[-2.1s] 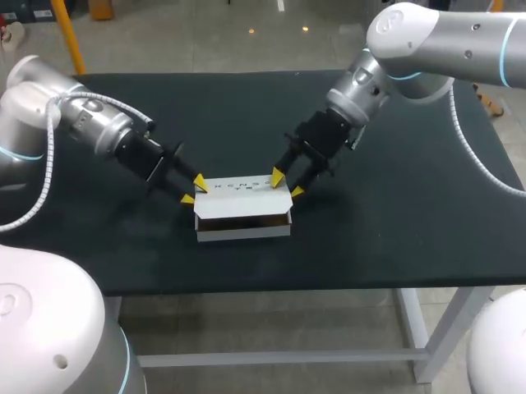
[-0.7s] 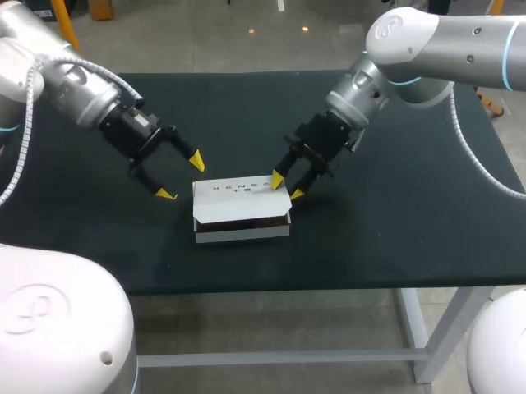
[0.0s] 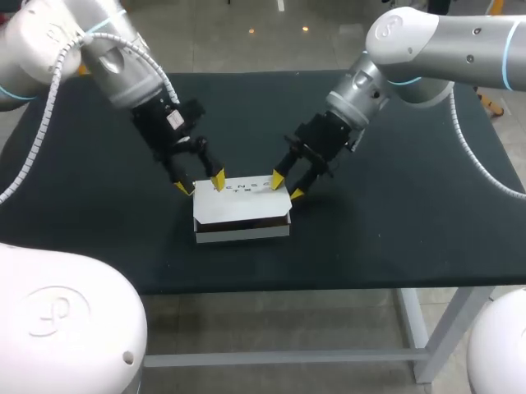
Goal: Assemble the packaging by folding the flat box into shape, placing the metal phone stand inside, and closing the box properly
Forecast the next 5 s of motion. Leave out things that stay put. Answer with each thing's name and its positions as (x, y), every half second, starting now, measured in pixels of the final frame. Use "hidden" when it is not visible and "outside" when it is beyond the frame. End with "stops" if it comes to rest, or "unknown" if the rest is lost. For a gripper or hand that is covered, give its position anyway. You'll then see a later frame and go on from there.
robot's left gripper: (202, 185) (204, 199) (213, 200) (216, 206) (219, 202) (219, 200) (222, 203) (222, 200) (223, 203) (225, 205) (225, 209)
robot's right gripper: (285, 192) (285, 192) (285, 192) (285, 192) (285, 192) (285, 192) (285, 192) (285, 192) (285, 192) (287, 194) (297, 195)

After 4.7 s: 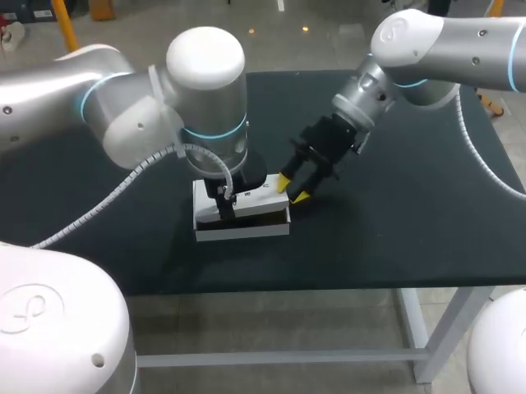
robot's left gripper: (224, 207) (225, 212) (225, 214) (224, 215) (224, 216) (223, 218) (221, 219) (221, 219) (212, 215) (205, 217) (205, 219)
robot's right gripper: (290, 194) (299, 196) (296, 196) (286, 202) (287, 206) (287, 209) (287, 210) (287, 212) stops

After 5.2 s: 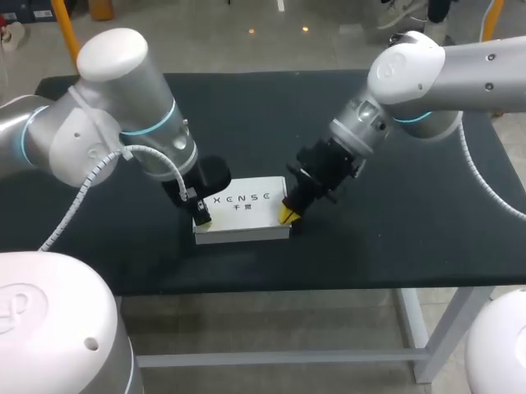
robot's left gripper: (206, 221) (206, 218) (205, 219) (210, 216) (219, 213) (223, 217) (230, 222) (244, 241) (246, 254) (246, 244) (244, 233)
robot's right gripper: (287, 220) (287, 217) (288, 221) (290, 211) (316, 183) (336, 175) (361, 171) (378, 154) (377, 154) (379, 159) (380, 158)

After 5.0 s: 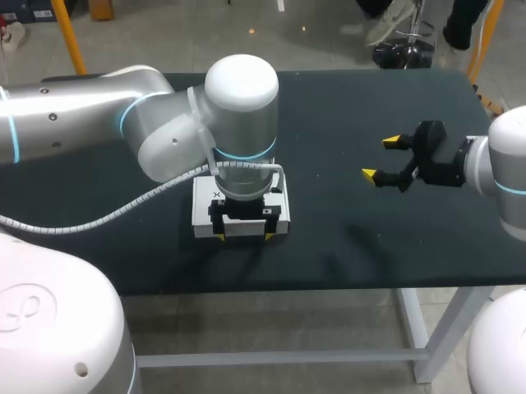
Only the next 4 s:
white cardboard box: (241, 205) (238, 191) (236, 172) (233, 151) (229, 130) (227, 112) (227, 109) (227, 105) (227, 103)
robot's left gripper: (244, 233) (242, 218) (240, 194) (236, 169) (233, 145) (227, 127) (228, 121) (227, 126) (209, 137)

